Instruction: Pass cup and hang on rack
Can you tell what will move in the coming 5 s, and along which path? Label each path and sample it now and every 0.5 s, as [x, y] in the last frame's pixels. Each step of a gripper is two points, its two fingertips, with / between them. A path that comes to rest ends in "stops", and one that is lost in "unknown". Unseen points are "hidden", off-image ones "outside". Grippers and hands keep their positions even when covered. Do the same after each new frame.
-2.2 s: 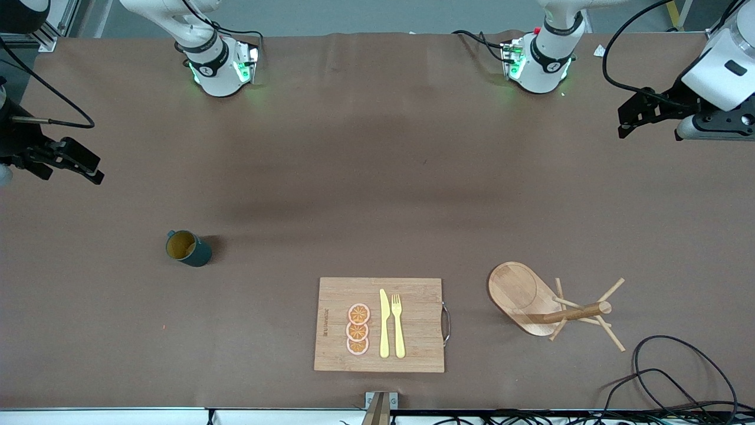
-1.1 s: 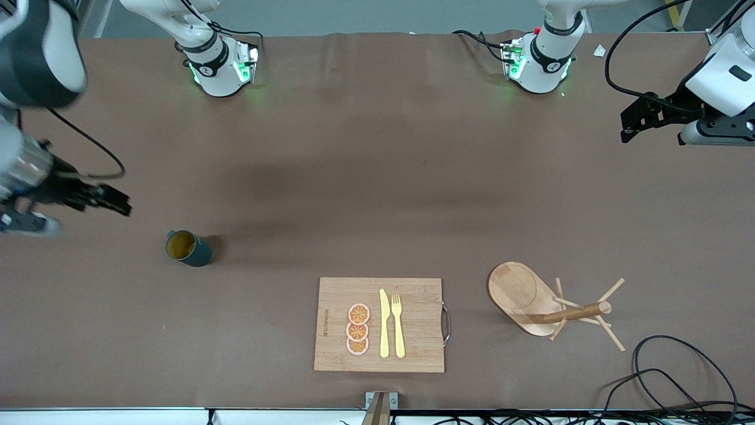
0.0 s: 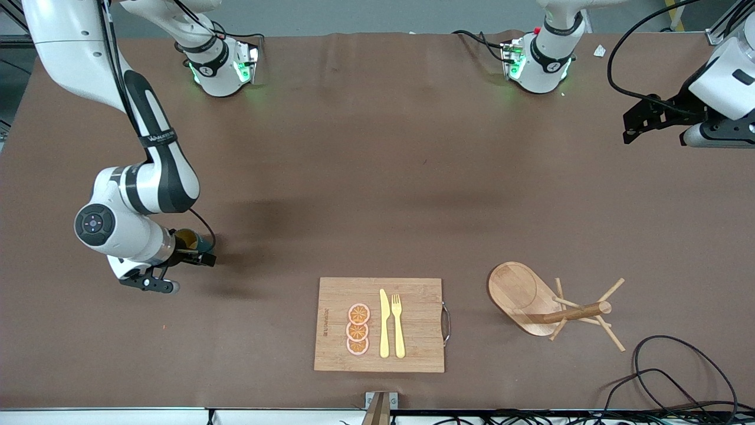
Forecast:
dark teal cup: [189, 248] [191, 248] [198, 251] [205, 254] [264, 247] [350, 236] [413, 228] [427, 227] stops
robot's left gripper: [626, 140]/[678, 142] [627, 140]/[679, 142] [631, 141]/[683, 142] [633, 141]/[685, 142] [638, 141]/[690, 142] [638, 141]/[690, 142] [637, 142]/[689, 142] [637, 142]/[689, 143] [635, 142]/[687, 142] [579, 161]/[627, 166] [475, 177]/[517, 178]
robot's right gripper: [178, 256]/[209, 262] [181, 242]/[211, 248] [194, 245]/[206, 247] [199, 251]/[200, 251] [266, 248]/[267, 248] [393, 236]/[394, 236] [431, 226]/[433, 227] [429, 226]/[439, 231] [406, 228]/[434, 244] [303, 270]/[333, 290] [173, 295]/[209, 307]

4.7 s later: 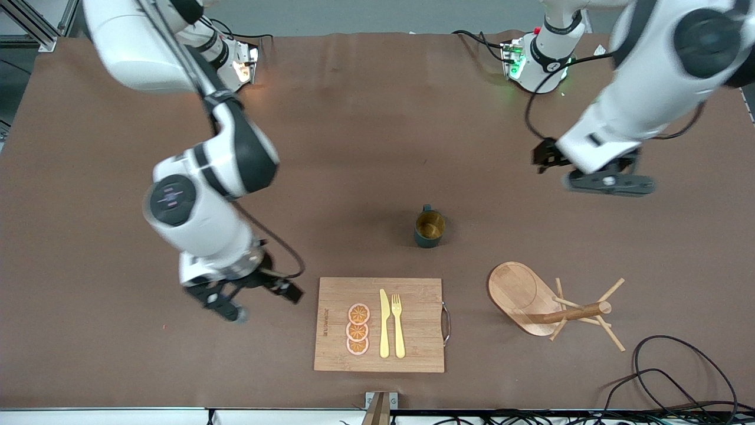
dark teal cup: [429, 228] [429, 228] [429, 228] [429, 228] [429, 228] [429, 228] [429, 228] [429, 228] [429, 228] [423, 230] [412, 234]
robot's left gripper: [542, 169]/[588, 174] [456, 177]/[496, 177] [424, 174]/[458, 172] [404, 181]/[433, 173] [408, 190]/[435, 181] [408, 199]/[433, 194] [413, 207]/[439, 205] [419, 214]/[441, 213] [424, 219]/[432, 218] [417, 220]/[424, 219] [400, 221]/[407, 218]
robot's right gripper: [262, 281]/[294, 299] [141, 295]/[178, 304] [83, 259]/[127, 265] [49, 208]/[98, 214] [21, 188]/[74, 193] [29, 180]/[79, 185] [37, 177]/[87, 182] stops

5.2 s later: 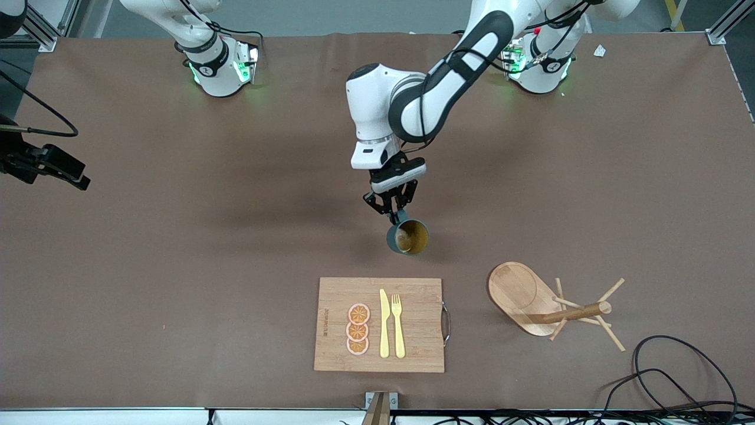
dark teal cup: [407, 236] [434, 245] [461, 255] [488, 264] [516, 275] [526, 285] [520, 292] [531, 301] [544, 305] [549, 306] [552, 307]
robot's left gripper: [394, 222]/[401, 219] [407, 234]/[413, 230] [432, 240]/[437, 233] [467, 249]/[469, 241] [501, 260]/[501, 250] [528, 279]/[527, 270] [513, 283]/[513, 274] [530, 293]/[529, 284] [550, 298]/[548, 289] [546, 299]/[545, 290] [554, 301]/[552, 292]

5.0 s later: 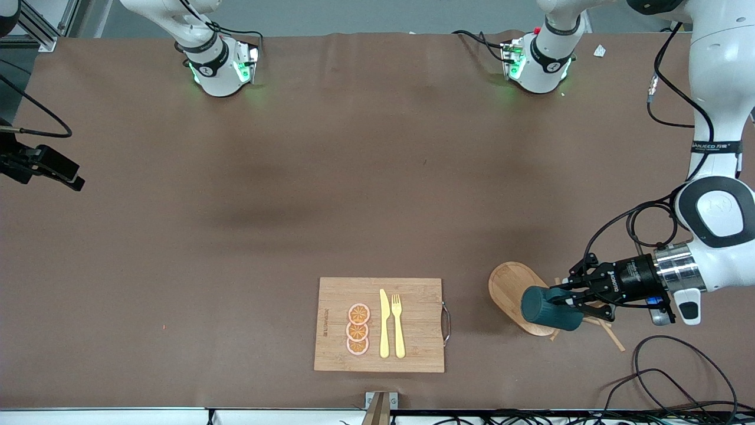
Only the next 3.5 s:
robot's left gripper: [554, 301]/[552, 292] [557, 304]/[554, 293] [564, 314]/[558, 277] [567, 292]/[581, 265] [585, 261]/[617, 245] [632, 212]/[679, 206] [645, 154]/[698, 147] [635, 121]/[685, 117]

